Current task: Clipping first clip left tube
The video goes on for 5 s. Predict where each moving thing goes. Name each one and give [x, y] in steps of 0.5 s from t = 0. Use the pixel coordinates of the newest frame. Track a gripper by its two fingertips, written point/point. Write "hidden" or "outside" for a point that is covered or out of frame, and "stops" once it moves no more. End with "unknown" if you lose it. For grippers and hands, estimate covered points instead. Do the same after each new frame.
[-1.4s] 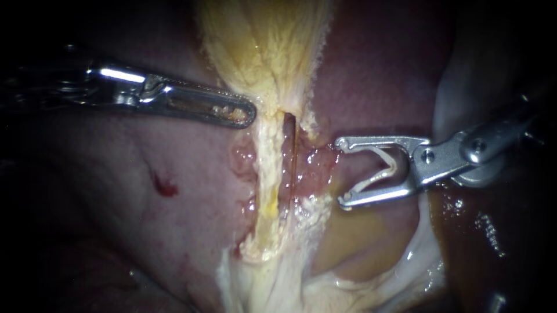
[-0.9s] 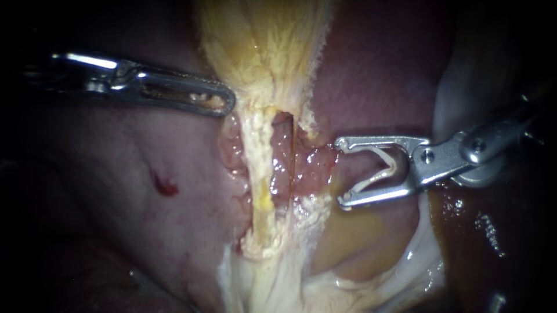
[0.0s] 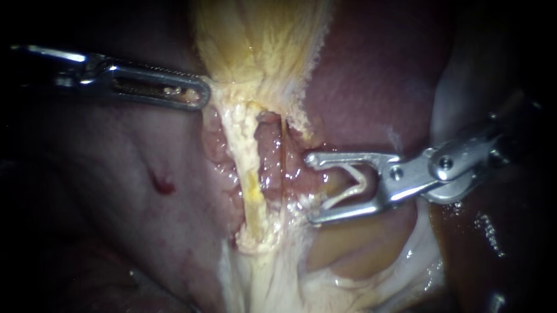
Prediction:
white surgical clip: [342, 185] [311, 197] [296, 203] [294, 202] [281, 206] [263, 219] [251, 226] [247, 233] [250, 244] [251, 249] [244, 239]
thick pale yellow tube: [249, 174] [250, 174] [251, 174] [251, 174] [252, 174] [247, 175] [244, 176] [242, 178] [242, 183] stops
left gripper: [210, 95]/[207, 90] [212, 95]/[209, 90] [213, 95]/[211, 90] [215, 95]/[212, 90] [216, 96]/[213, 90] [219, 96]/[216, 90] stops
right gripper: [305, 159]/[309, 220] [276, 172]/[277, 230] [264, 180]/[266, 234] [264, 181]/[265, 230] [254, 185]/[254, 235] [230, 201]/[238, 251] [216, 207]/[226, 257] [211, 213]/[221, 264] [213, 224]/[224, 277] [214, 230]/[224, 280] [208, 232]/[211, 251]

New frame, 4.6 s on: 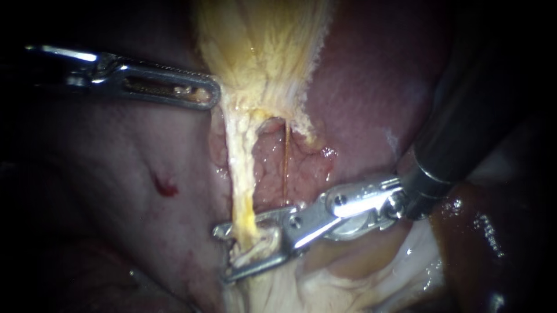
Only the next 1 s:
white surgical clip: [251, 248] [243, 237] [241, 234]
right gripper: [213, 230]/[223, 277] [207, 233]/[208, 244] [205, 230]/[206, 240]

